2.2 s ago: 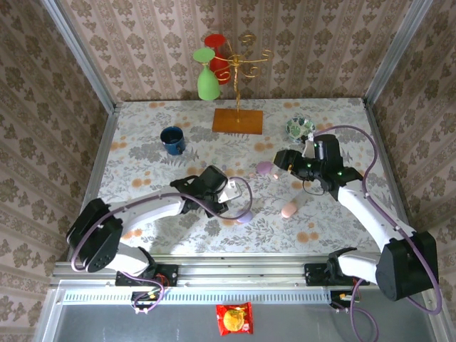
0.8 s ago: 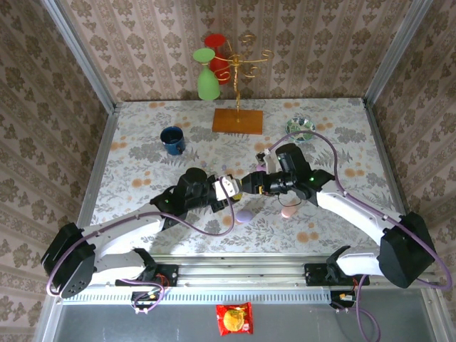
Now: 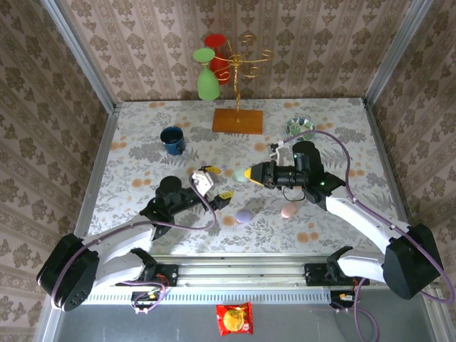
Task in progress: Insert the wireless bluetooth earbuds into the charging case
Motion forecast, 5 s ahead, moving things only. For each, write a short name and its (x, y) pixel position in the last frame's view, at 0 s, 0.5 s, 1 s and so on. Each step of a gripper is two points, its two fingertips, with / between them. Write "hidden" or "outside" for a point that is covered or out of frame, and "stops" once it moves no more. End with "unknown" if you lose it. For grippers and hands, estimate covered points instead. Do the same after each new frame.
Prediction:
mint green charging case: (241, 175) (236, 158) (233, 158) (232, 158) (231, 160) (231, 162) (231, 163) (232, 164) (233, 169) stops
robot's left gripper: (221, 172)/(233, 191) (223, 160)/(234, 181) (229, 152)/(237, 174) (231, 155)/(236, 173) (232, 157)/(236, 172) (233, 157)/(236, 171) (233, 158)/(236, 171) (235, 161)/(237, 170) (234, 168)/(236, 177) stops
robot's right gripper: (246, 174)/(248, 176) (243, 158)/(242, 161) (240, 156)/(239, 160) (239, 157)/(238, 161) (239, 160)/(238, 163) (239, 161)/(238, 164) (239, 160)/(238, 164) (243, 158)/(242, 166) (251, 163)/(262, 157) (238, 179)/(252, 161) (238, 170)/(253, 154)

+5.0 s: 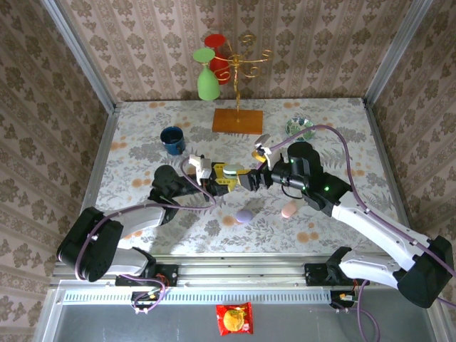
mint green charging case: (233, 171) (231, 170) (228, 166) (205, 143) (187, 129) (174, 127) (174, 127) (174, 128) (175, 129) (183, 137) (191, 145)
robot's left gripper: (235, 171)/(236, 180) (234, 173)/(236, 182) (229, 167)/(231, 176) (206, 144)/(210, 151) (189, 132)/(194, 137) (176, 130)/(182, 135) (174, 130)/(181, 135) (175, 131)/(181, 136) (179, 132)/(186, 137) (194, 145)/(200, 151) (202, 155)/(208, 161)
robot's right gripper: (238, 171)/(253, 154) (237, 160)/(253, 147) (237, 161)/(252, 148) (236, 157)/(251, 152) (220, 156)/(235, 153) (215, 152)/(226, 149) (213, 162)/(221, 159) (213, 160)/(218, 158) (219, 162)/(222, 160) (243, 180)/(247, 178) (256, 197)/(261, 195)

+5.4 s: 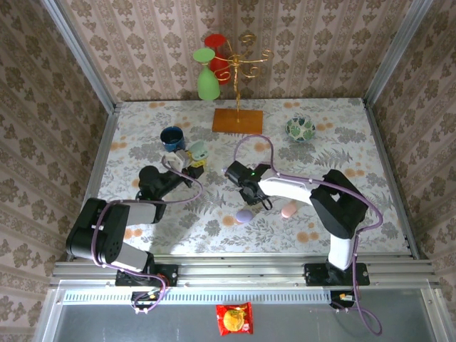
mint green charging case: (198, 151) (197, 151) (197, 151) (198, 152) (208, 160) (217, 167) (225, 172) (225, 172) (221, 167) (201, 153) (187, 146)
mint green earbud: hidden hidden hidden hidden hidden hidden (229, 173) (226, 175) (221, 171) (202, 157) (189, 150)
robot's left gripper: (199, 153)/(205, 159) (196, 153)/(202, 159) (196, 153)/(202, 159) (196, 153)/(202, 159) (206, 159)/(212, 165) (221, 166)/(224, 174) (227, 174)/(228, 183) (227, 174)/(228, 183) (224, 170)/(226, 179) (197, 150)/(202, 157) (187, 148)/(193, 154)
robot's right gripper: (254, 196)/(263, 191) (258, 197)/(266, 192) (259, 198)/(265, 194) (262, 196)/(265, 194) (259, 184)/(263, 183) (243, 171)/(246, 169) (231, 171)/(233, 169) (230, 174)/(232, 172) (232, 170)/(241, 163) (232, 163)/(244, 161) (208, 161)/(220, 160)

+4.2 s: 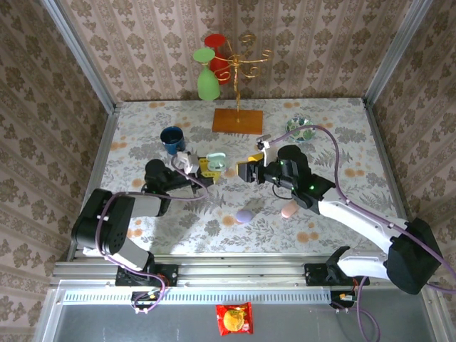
mint green charging case: (217, 162) (190, 147) (185, 146) (184, 146) (185, 146) (185, 147) (185, 147) (186, 147) (186, 148) (186, 148) (192, 150)
mint green earbud: (217, 167) (192, 150) (187, 150) (186, 150) (187, 150) (187, 151) (187, 151) (188, 152) (188, 152) (188, 152) (195, 155)
robot's left gripper: (217, 164)/(220, 172) (191, 148)/(197, 155) (186, 147)/(193, 154) (185, 148)/(192, 154) (185, 148)/(192, 154) (186, 149)/(192, 155) (187, 149)/(193, 155) (187, 149)/(193, 155) (187, 150)/(193, 156) (187, 150)/(193, 156) (191, 151)/(197, 157)
robot's right gripper: (237, 164)/(249, 159) (221, 161)/(234, 159) (204, 161)/(216, 160) (201, 165)/(212, 164) (202, 171)/(212, 170) (203, 177)/(212, 176) (202, 160)/(210, 160) (203, 168)/(212, 168) (204, 168)/(210, 168) (205, 168)/(208, 168) (223, 168)/(226, 168)

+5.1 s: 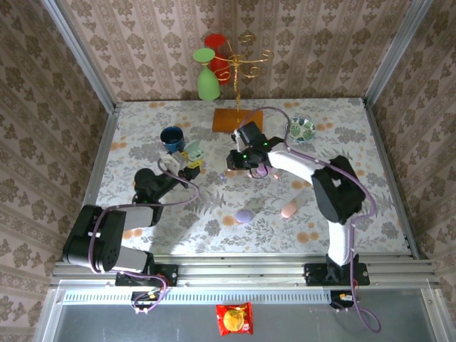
mint green charging case: (194, 151) (208, 156) (217, 160) (217, 160) (217, 160) (217, 160) (220, 163) (219, 158) (219, 154) (220, 154) (235, 159)
mint green earbud: (196, 155) (208, 159) hidden hidden hidden hidden (223, 165) hidden hidden hidden hidden
robot's left gripper: (195, 153)/(201, 159) (212, 157)/(218, 164) (220, 159)/(225, 166) (220, 159)/(225, 166) (219, 159)/(224, 166) (217, 159)/(223, 166) (220, 162)/(225, 170) (217, 158)/(223, 165) (219, 152)/(224, 158) (222, 153)/(227, 160) (219, 150)/(231, 167)
robot's right gripper: (228, 165)/(232, 165) (236, 158)/(240, 158) (218, 154)/(221, 153) (218, 158)/(221, 157) (215, 160)/(220, 158) (219, 156)/(225, 154) (214, 144)/(220, 142) (220, 153)/(228, 151) (224, 153)/(235, 157) (221, 149)/(224, 153) (231, 154)/(234, 157)

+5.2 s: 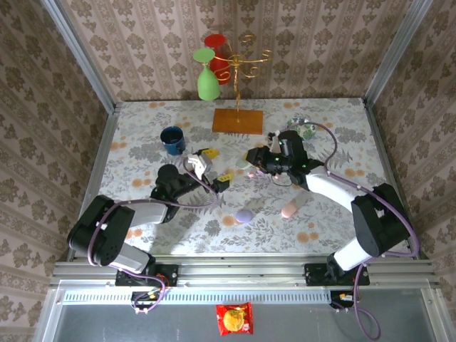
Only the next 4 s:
mint green charging case: (244, 163) (265, 176) (281, 186) stops
lavender charging case: (244, 216) (244, 216) (244, 216) (244, 215) (240, 200) (233, 181) (231, 177) (231, 170) (230, 158)
robot's left gripper: (219, 154)/(233, 173) (238, 187)/(247, 212) (242, 206)/(246, 229) (243, 211)/(245, 223) (240, 200)/(242, 209) (230, 175)/(234, 183) (231, 175)/(235, 184) (227, 168)/(234, 182) (222, 157)/(232, 178)
robot's right gripper: (245, 157)/(249, 160) (279, 184)/(284, 187) (282, 179)/(288, 185) (283, 176)/(293, 185) (279, 170)/(290, 177) (243, 171)/(252, 175) (234, 173)/(239, 176) (235, 170)/(237, 172) (235, 152)/(235, 155)

